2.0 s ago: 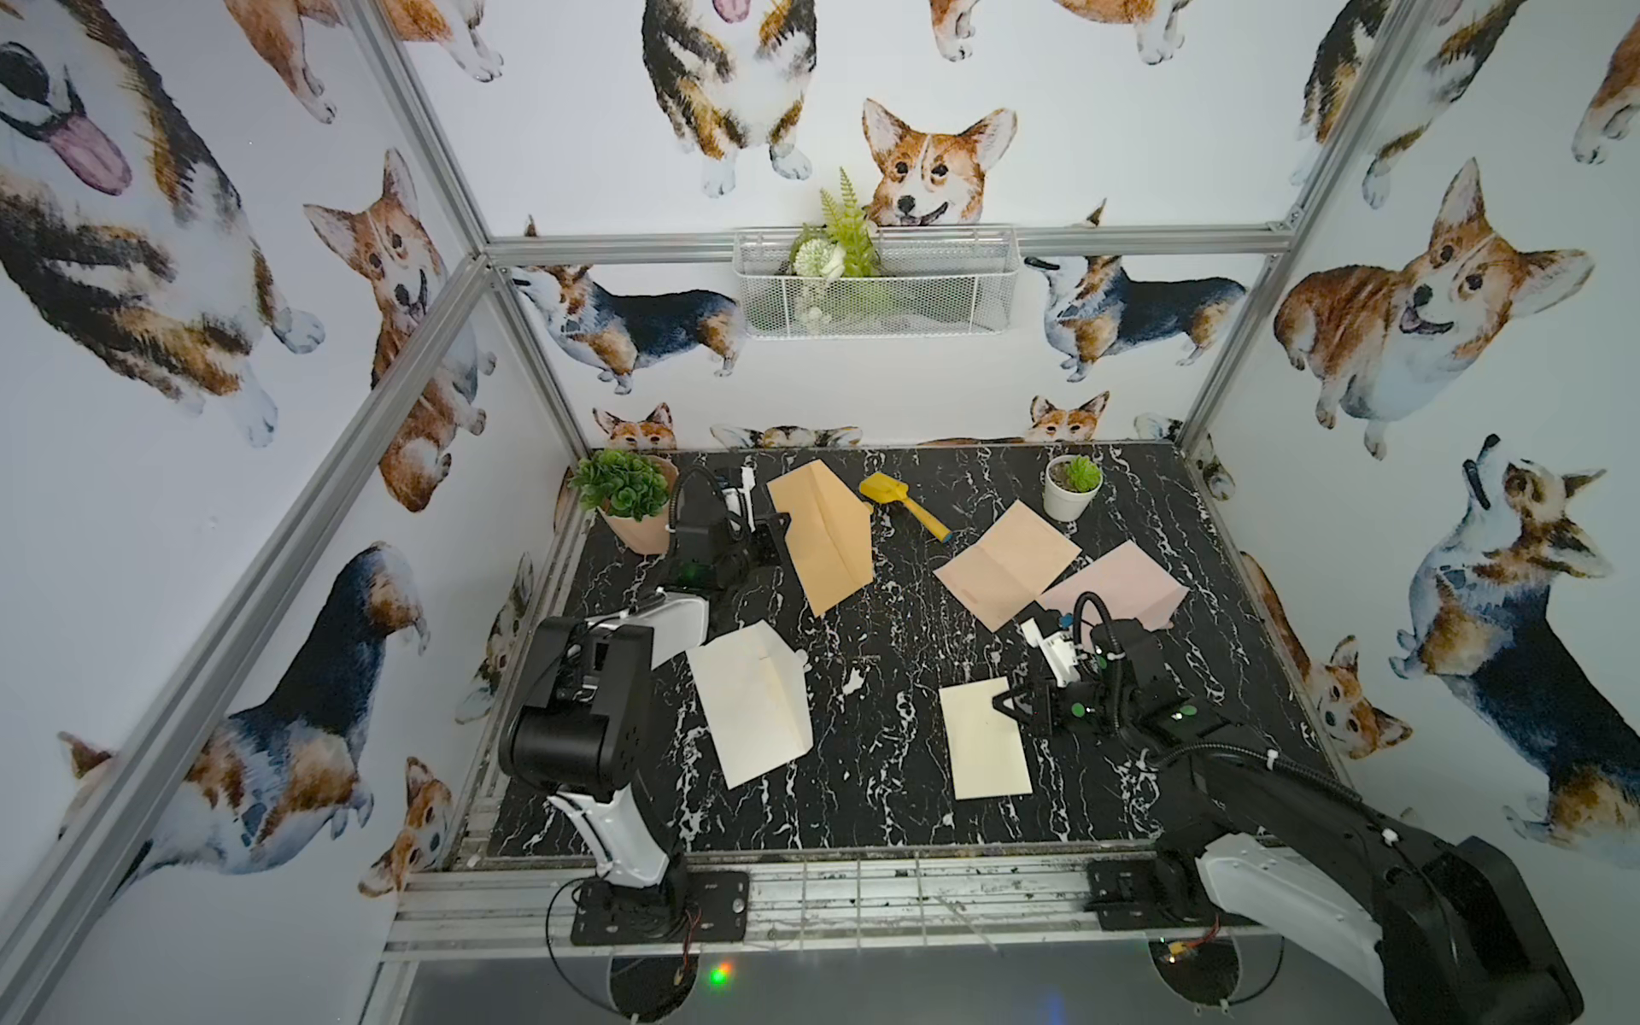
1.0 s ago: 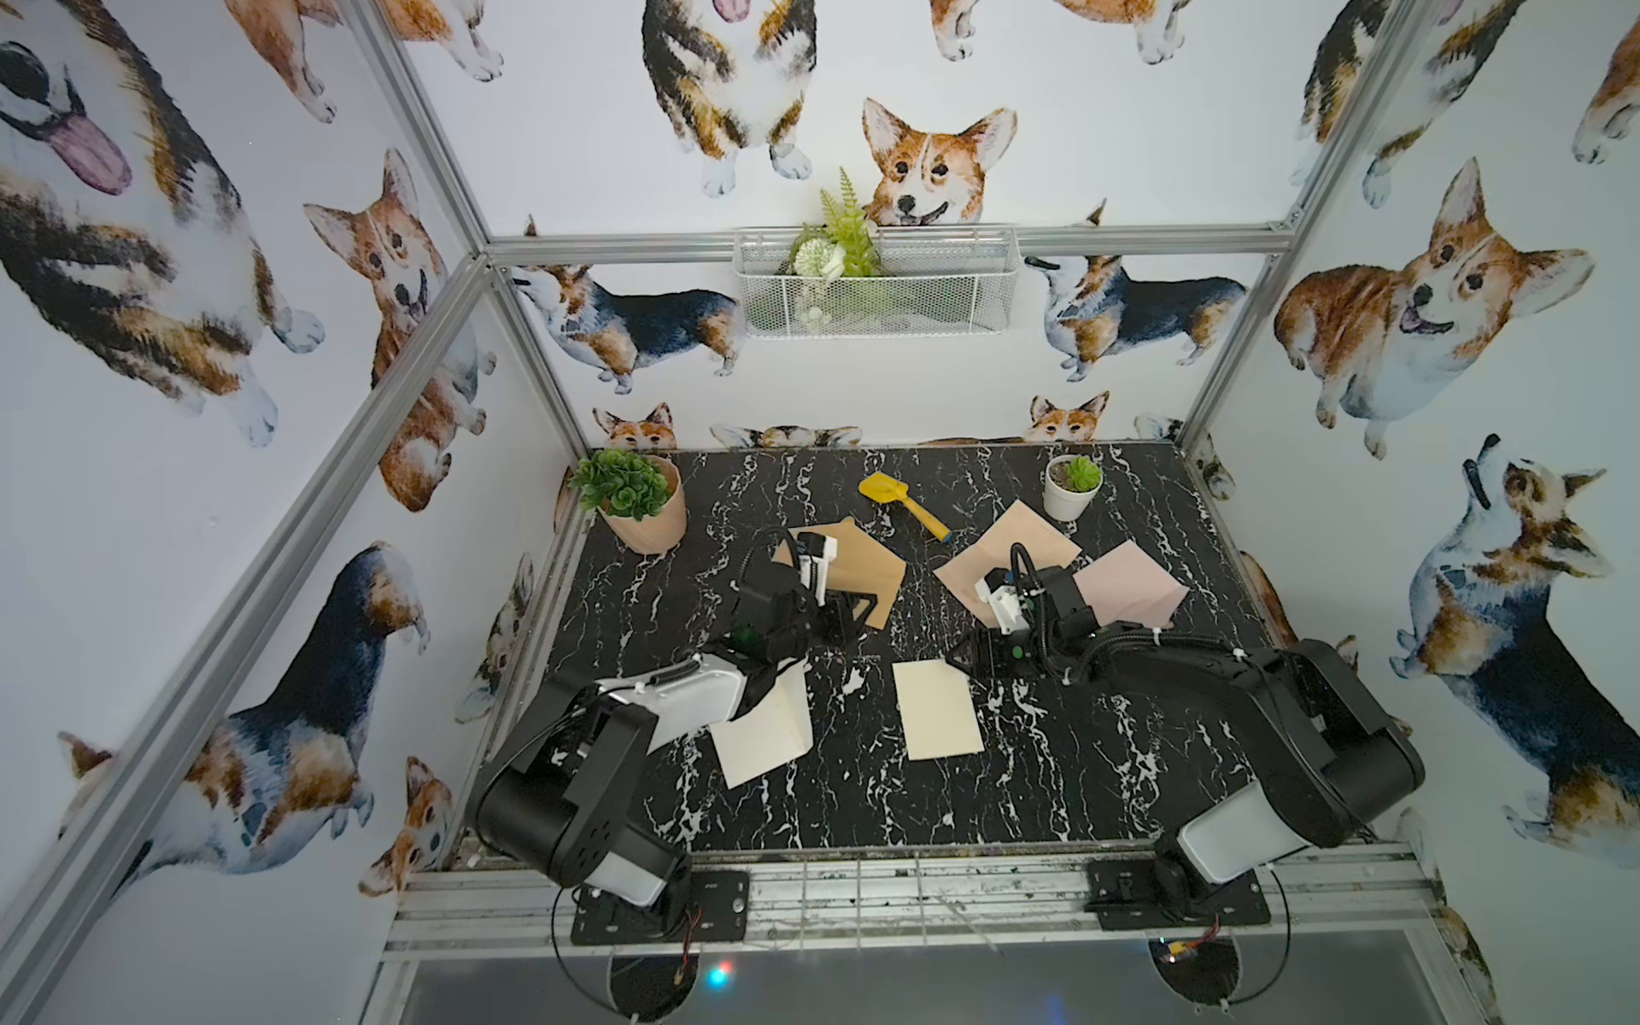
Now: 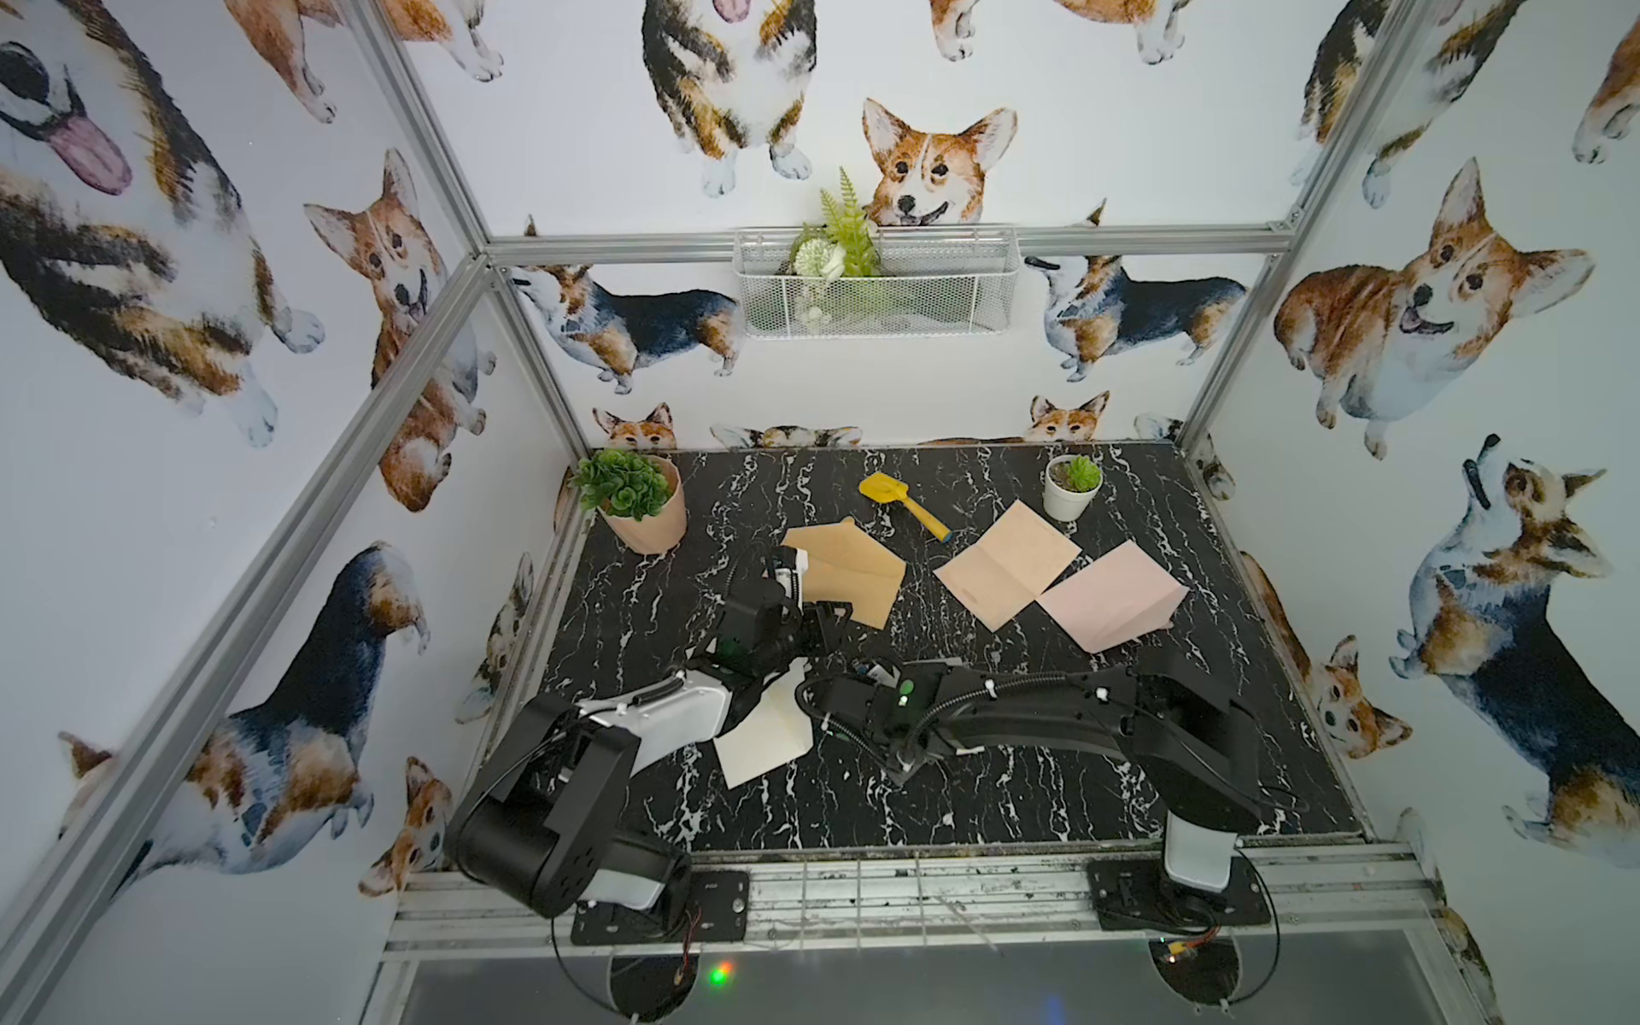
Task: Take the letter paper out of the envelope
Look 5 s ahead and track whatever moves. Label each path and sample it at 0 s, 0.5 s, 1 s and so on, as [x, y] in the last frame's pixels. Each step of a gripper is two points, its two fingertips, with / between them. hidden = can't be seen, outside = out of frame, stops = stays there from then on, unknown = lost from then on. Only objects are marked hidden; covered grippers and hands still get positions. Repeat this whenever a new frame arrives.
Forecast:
cream and peach letter paper: [938, 707] [938, 706] [939, 703] [943, 695] [950, 682] [961, 674] [966, 672] [963, 675] [955, 674] [960, 666] [964, 657]
robot's left gripper: [826, 608]/[851, 607] [824, 608]/[850, 606] [823, 606]/[848, 604] [823, 606]/[848, 604] [823, 607]/[848, 604] [823, 606]/[847, 604] [825, 606]/[848, 604] [850, 602]/[865, 604] [922, 625]/[932, 631] [946, 643]/[953, 648] [960, 654]/[967, 659]
robot's right gripper: [900, 747]/[942, 709] [908, 747]/[943, 710] [902, 746]/[936, 709] [918, 728]/[948, 694] [943, 709]/[961, 687] [956, 693]/[962, 685] [973, 675]/[974, 675] [976, 659]/[977, 659] [988, 662]/[989, 662] [992, 653]/[992, 654] [999, 647]/[999, 648]

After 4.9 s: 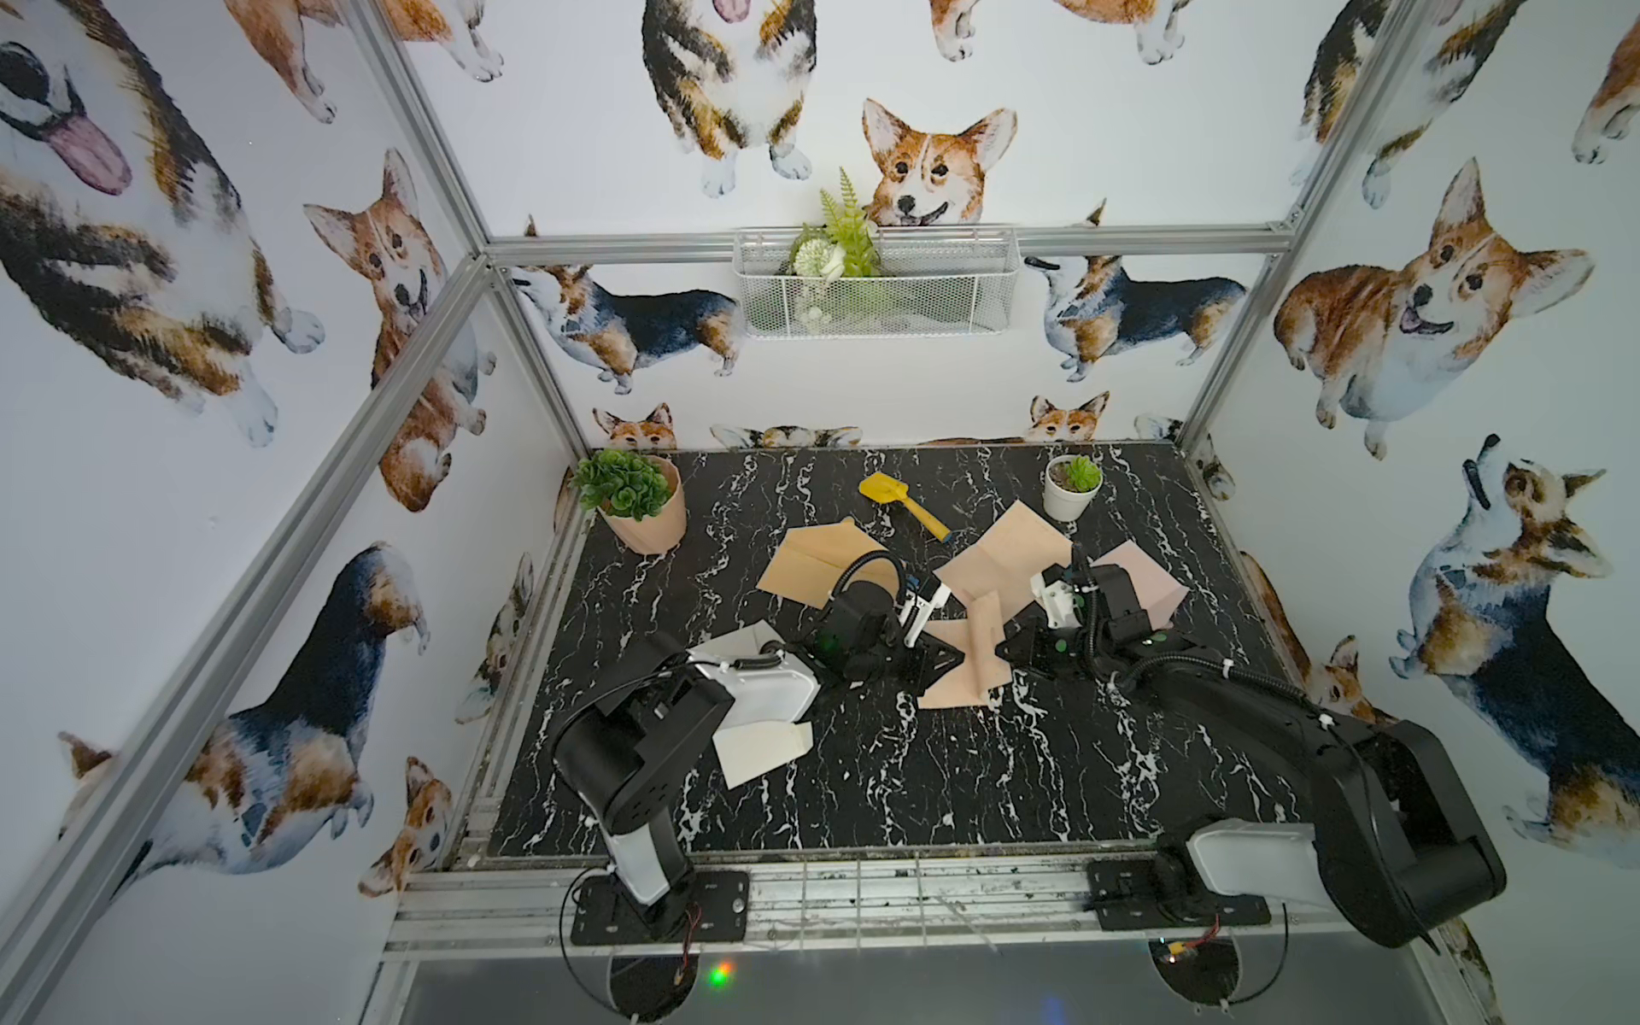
robot's left gripper: [958, 653]/[964, 658] [965, 662]/[970, 666] [968, 658]/[972, 661] [959, 663]/[960, 663] [945, 664]/[945, 664] [933, 661]/[933, 661] stops
robot's right gripper: [997, 650]/[997, 651] [1007, 658]/[1007, 659] [1014, 666]/[1014, 666] [1015, 667]/[1016, 668] [1019, 673]/[1019, 674] [1026, 679]/[1026, 680] [1027, 660]/[1051, 667] [996, 649]/[997, 649] [955, 668]/[956, 668] [967, 672]/[967, 672] [996, 676]/[996, 676]

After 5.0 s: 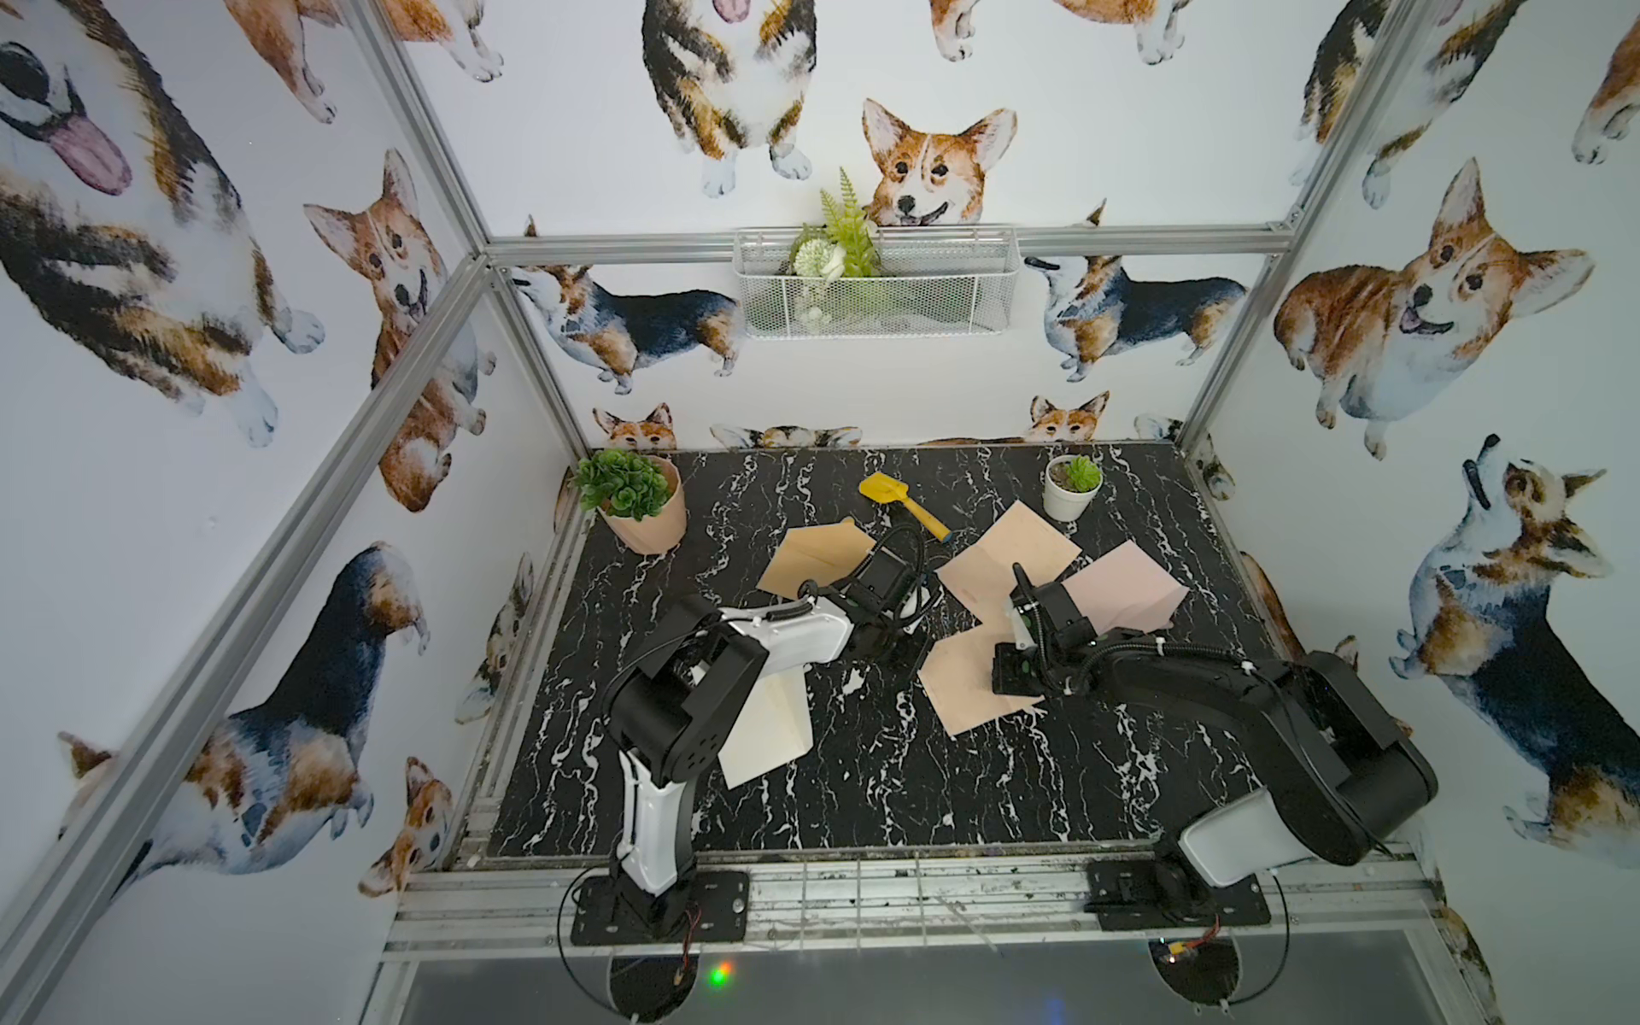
cream and peach letter paper: [984, 671] [980, 662] [965, 651] [943, 638] [940, 641] [946, 638] stops
white envelope: [753, 702] [753, 702] [753, 702] [753, 702] [753, 702] [753, 702] [753, 702] [753, 702] [759, 707] [788, 689] [837, 645]
robot's left gripper: [924, 659]/[924, 659] [923, 659]/[923, 659] [904, 636]/[904, 636] [881, 621]/[881, 621] [877, 616]/[877, 616] [812, 604]/[837, 605] [794, 606]/[825, 603] [765, 612]/[799, 606] [766, 611]/[800, 605] [770, 602]/[802, 598] [782, 598]/[815, 596]
robot's right gripper: [994, 675]/[995, 675] [993, 672]/[994, 672] [958, 661]/[958, 661] [947, 639]/[947, 640] [938, 631]/[939, 631] [856, 693]/[878, 686] [809, 707]/[838, 698] [789, 707]/[808, 701] [796, 704]/[797, 703] [824, 686]/[824, 686] [886, 650]/[886, 649]

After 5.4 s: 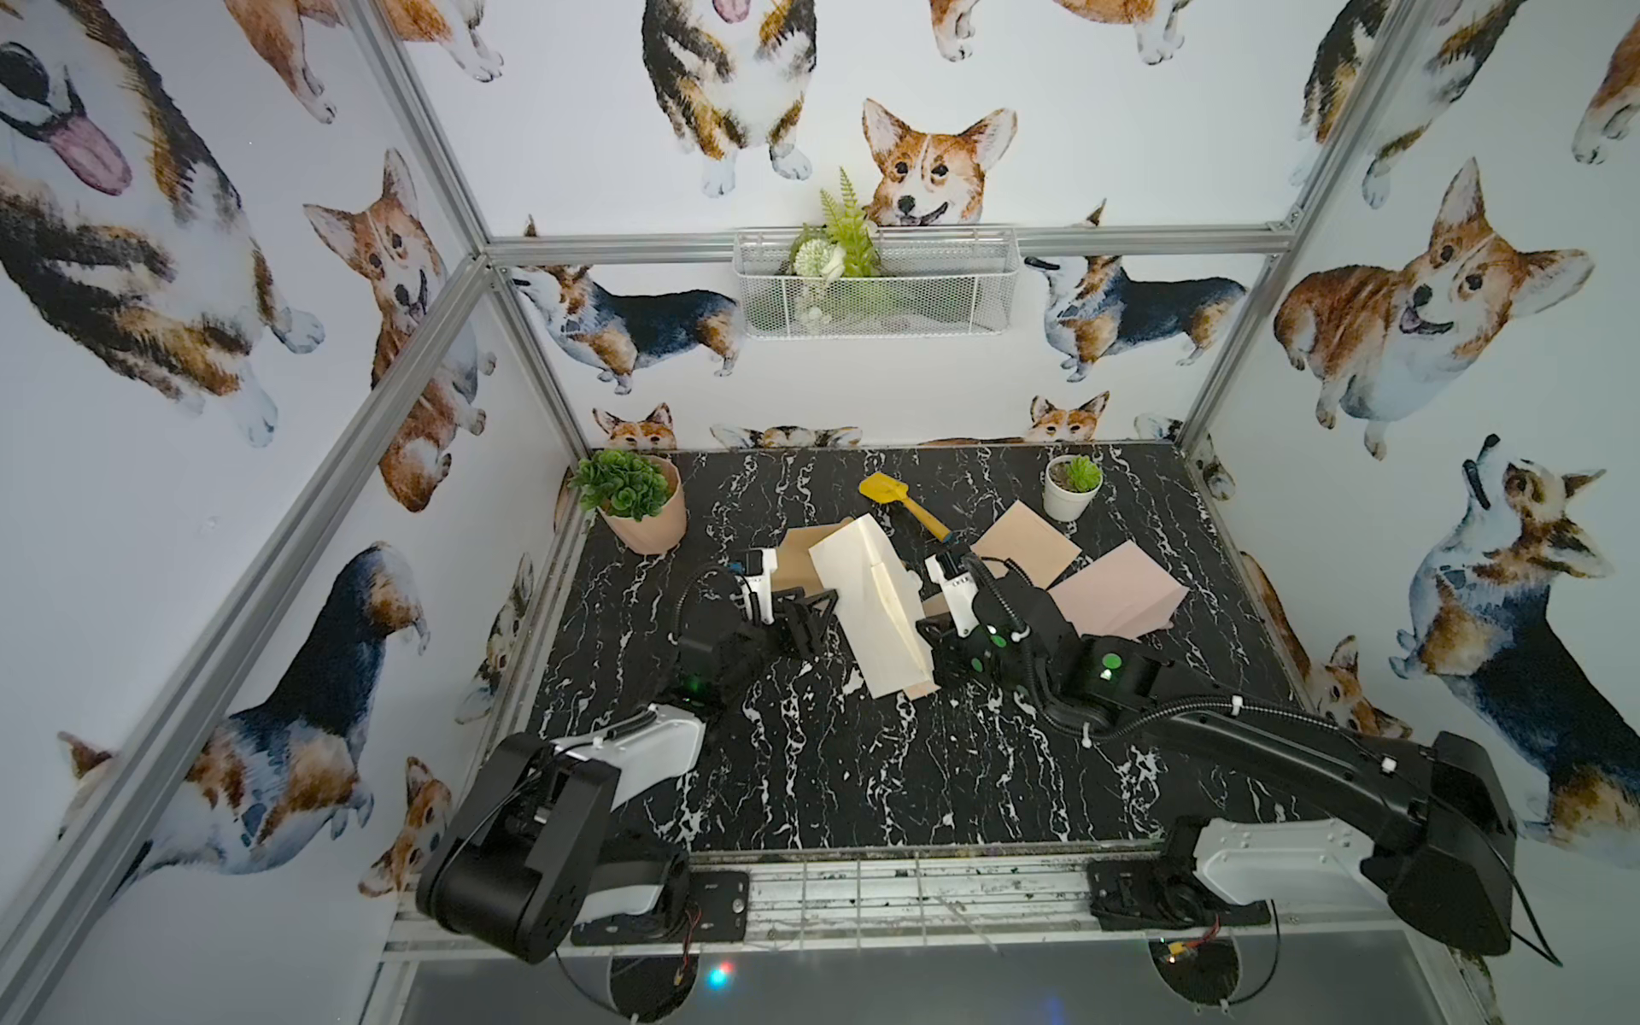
white envelope: [874, 605] [883, 597] [889, 589] [886, 587] [888, 589] [899, 592] [909, 599] [898, 585] [917, 592] stops
robot's left gripper: [805, 589]/[835, 594] [835, 586]/[862, 599] [838, 584]/[866, 600] [840, 586]/[868, 602] [858, 593]/[861, 596] [863, 596]/[863, 596] [866, 601]/[866, 601] [858, 596]/[859, 597] [878, 605]/[878, 605] stops
robot's right gripper: [918, 626]/[918, 625] [941, 623]/[941, 623] [937, 617]/[938, 617] [933, 621]/[934, 621] [928, 623]/[929, 623] [944, 622]/[944, 621] [962, 627]/[962, 626] [979, 635]/[988, 633] [950, 612]/[954, 612] [942, 601]/[949, 600] [927, 592]/[941, 592]

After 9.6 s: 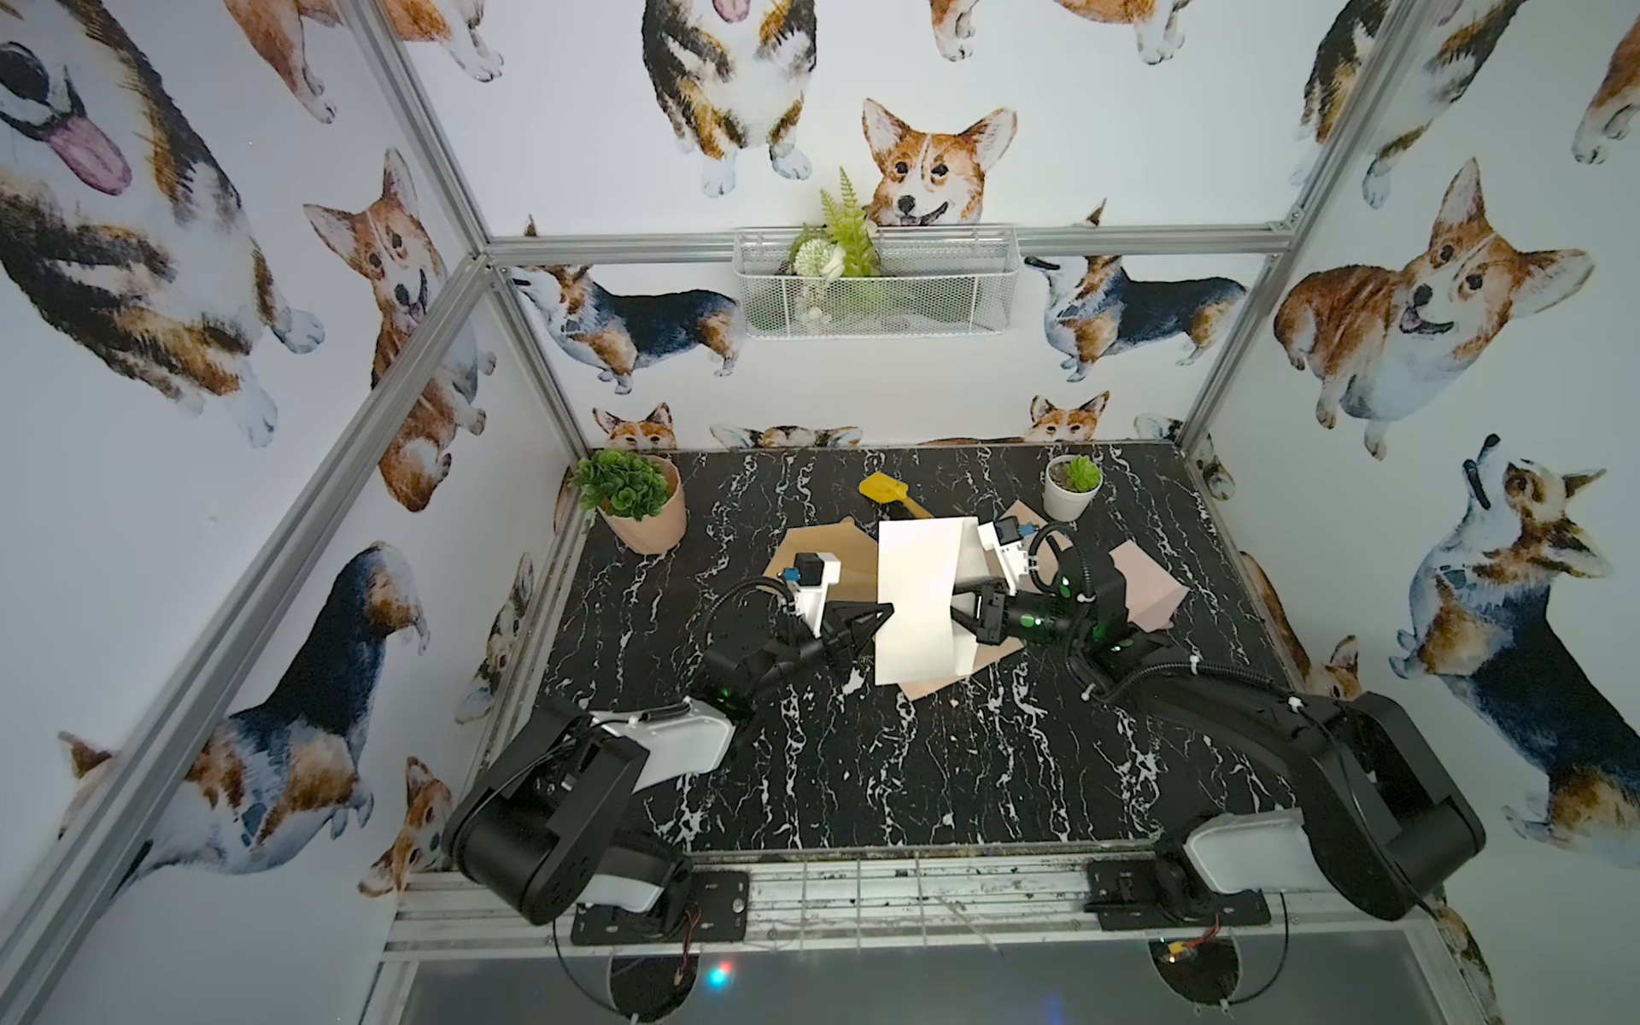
white envelope: [928, 600] [933, 597] [933, 599] [933, 600] [932, 600] [930, 600] [930, 602] [934, 603] [938, 604] [943, 611] [951, 625]
robot's right gripper: [930, 599]/[930, 599] [961, 614]/[961, 613] [974, 612]/[979, 610] [969, 570]/[979, 567] [961, 559]/[970, 557] [954, 563]/[959, 563] [942, 574]/[949, 572] [951, 590]/[958, 587] [942, 593]/[946, 589] [953, 614]/[953, 613] [966, 631]/[966, 631]

